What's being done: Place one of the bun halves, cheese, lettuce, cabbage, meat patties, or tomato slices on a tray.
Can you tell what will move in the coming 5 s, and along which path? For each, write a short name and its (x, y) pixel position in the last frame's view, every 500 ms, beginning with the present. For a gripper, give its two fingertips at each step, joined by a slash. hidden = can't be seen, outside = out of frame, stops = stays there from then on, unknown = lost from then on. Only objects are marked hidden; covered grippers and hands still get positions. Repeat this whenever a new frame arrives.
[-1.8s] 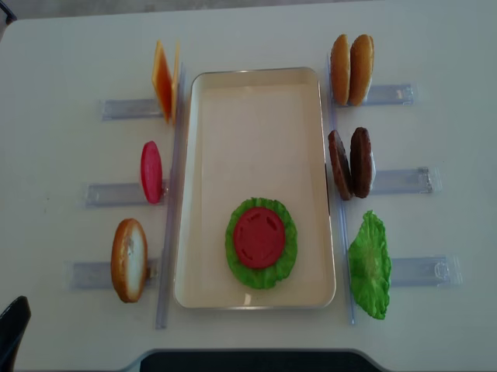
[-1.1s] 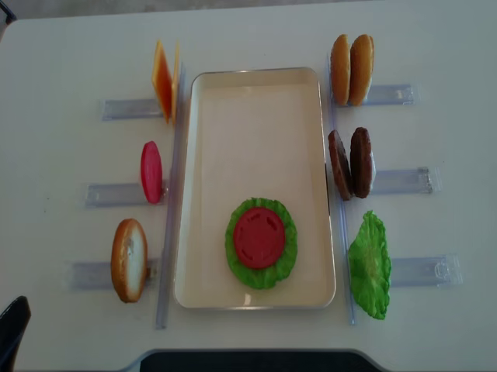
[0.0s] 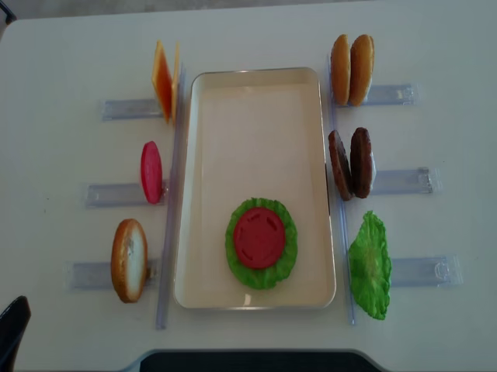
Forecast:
right gripper: outside (492, 158)/(495, 154) (468, 145)/(482, 141) (442, 135)/(466, 131) (385, 168)/(414, 158) (355, 164)/(386, 155) (332, 139)/(366, 130) (336, 125)/(369, 120) (331, 133)/(363, 129) (326, 150)/(357, 145) (325, 159)/(355, 155)

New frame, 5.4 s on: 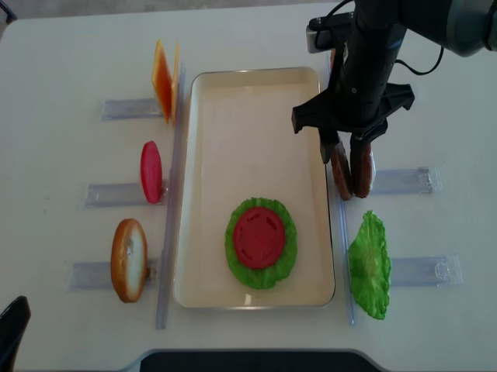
brown meat patty: (340, 165) (340, 165) (340, 165) (341, 165) (342, 165) (346, 164) (350, 143) (350, 115) (345, 111) (364, 145) (393, 196)
right gripper: (325, 163)/(355, 160) (321, 168)/(354, 166) (319, 173)/(355, 171) (323, 172)/(354, 170) (330, 171)/(349, 170) (337, 168)/(355, 166) (342, 143)/(356, 142) (342, 112)/(352, 113) (339, 107)/(347, 108) (360, 142)/(366, 143) (391, 192)/(395, 194)

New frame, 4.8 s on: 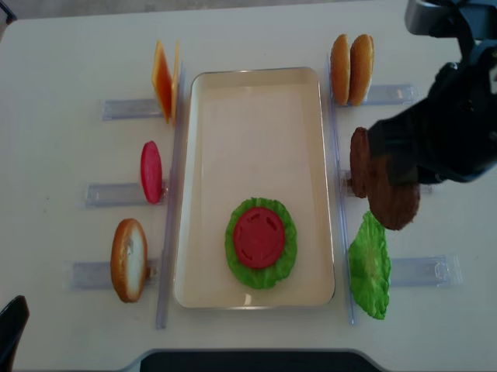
brown meat patty: (392, 184) (395, 210) (332, 269) (290, 264) (270, 249) (260, 232) (251, 215) (248, 230) (248, 242) (252, 235) (255, 231)
right gripper: (388, 181)/(394, 182) (394, 205)/(396, 206) (340, 264)/(337, 266) (300, 259)/(297, 260) (278, 244)/(276, 244) (268, 228)/(266, 226) (258, 211)/(256, 208) (255, 226)/(252, 223) (254, 238)/(252, 235) (259, 231)/(256, 228) (260, 227)/(258, 224)

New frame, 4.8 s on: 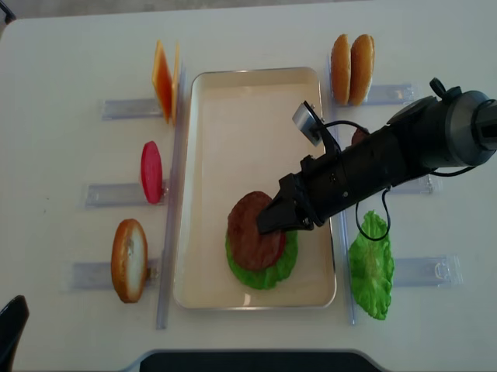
right gripper: (260, 227)/(258, 224) (260, 227)/(258, 223) (264, 230)/(255, 222) (278, 219)/(267, 212) (318, 217)/(303, 211) (391, 226)/(372, 222) (442, 224)/(448, 222) (475, 216)/(493, 213) outside outside outside

